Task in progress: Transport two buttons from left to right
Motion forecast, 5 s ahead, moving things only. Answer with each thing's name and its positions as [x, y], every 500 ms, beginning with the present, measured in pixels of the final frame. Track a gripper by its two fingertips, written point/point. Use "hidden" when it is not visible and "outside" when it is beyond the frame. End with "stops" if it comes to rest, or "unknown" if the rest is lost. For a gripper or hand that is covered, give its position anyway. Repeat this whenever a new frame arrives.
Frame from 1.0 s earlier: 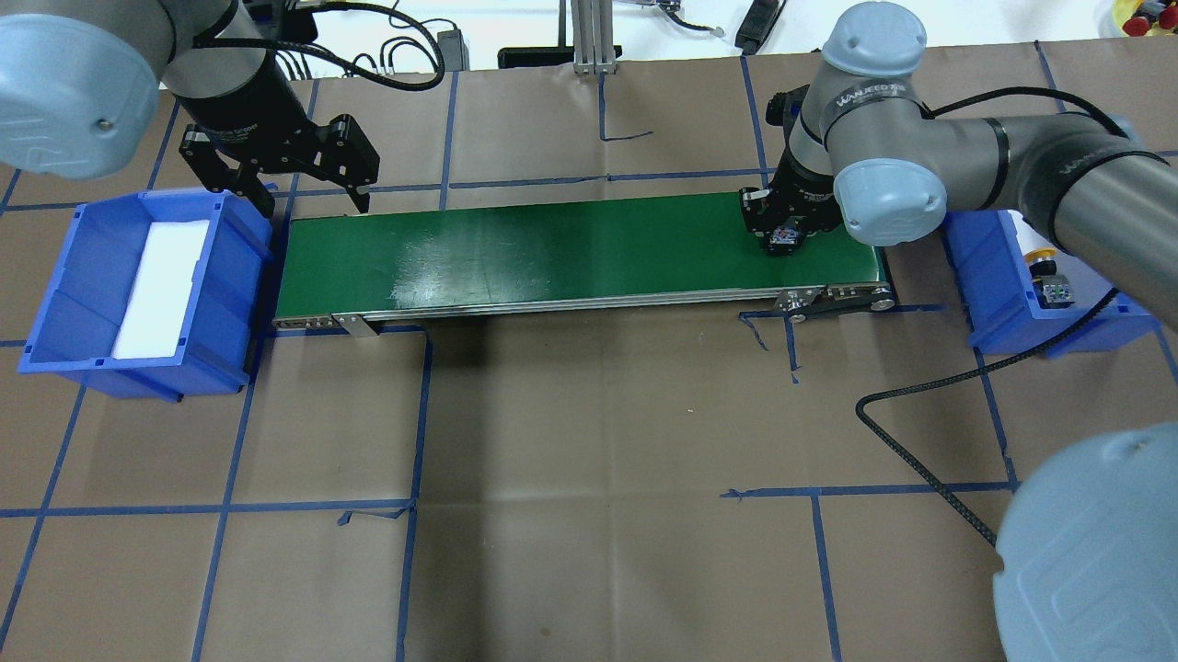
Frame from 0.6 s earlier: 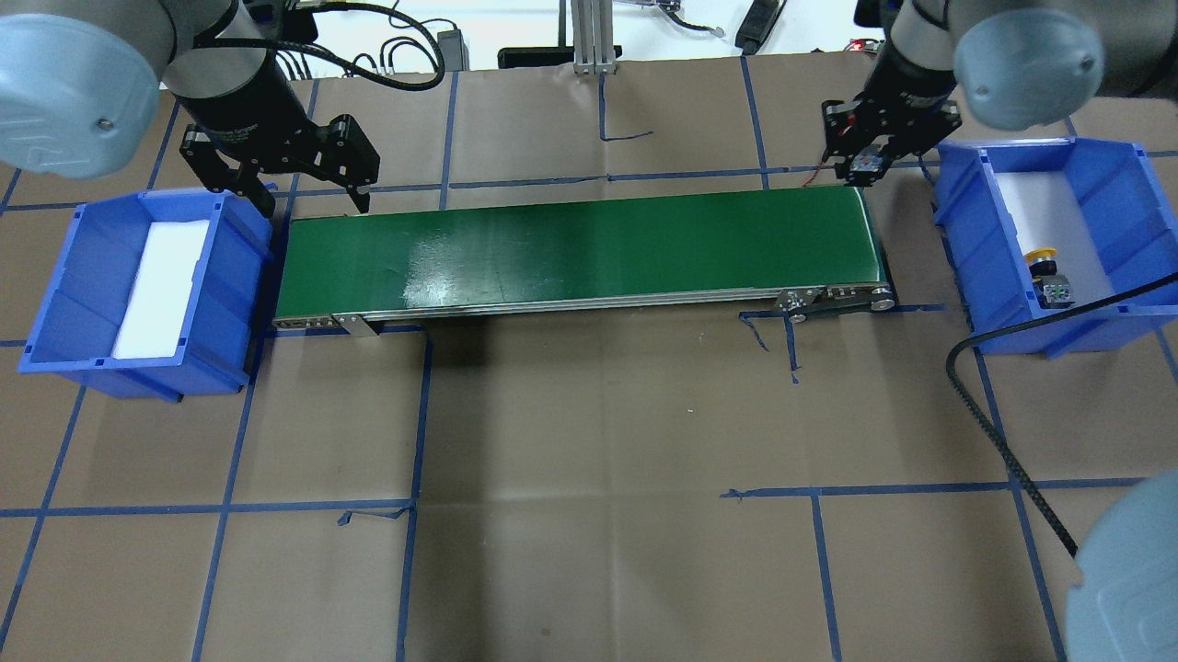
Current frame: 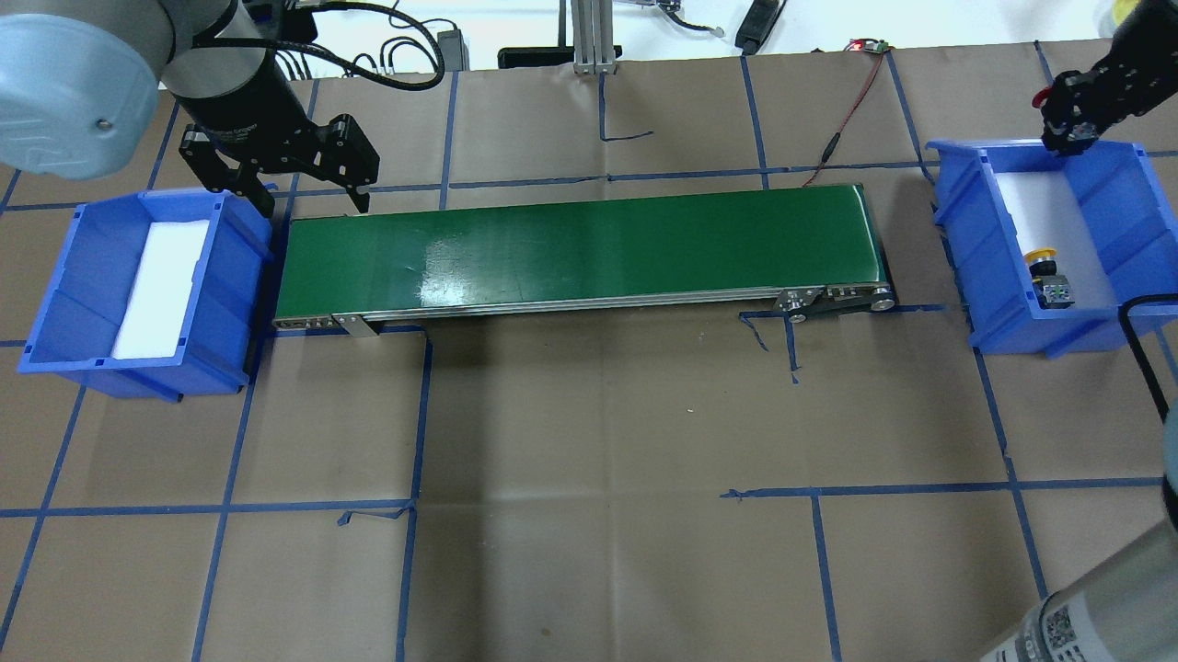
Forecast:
red-capped push button: [1060, 121] [1062, 170] [1045, 188] [1034, 197] [1025, 204] stops
robot's right gripper: [1047, 140]/[1079, 136] [1056, 186]/[1084, 181] [1038, 206]/[1065, 201] [1025, 218]/[1051, 214] [1020, 217]/[1045, 214] [1008, 211]/[1060, 204] [1026, 181]/[1084, 173] [1025, 109]/[1110, 109] [871, 120]/[973, 130] [774, 189]/[875, 197] [781, 209]/[882, 218]

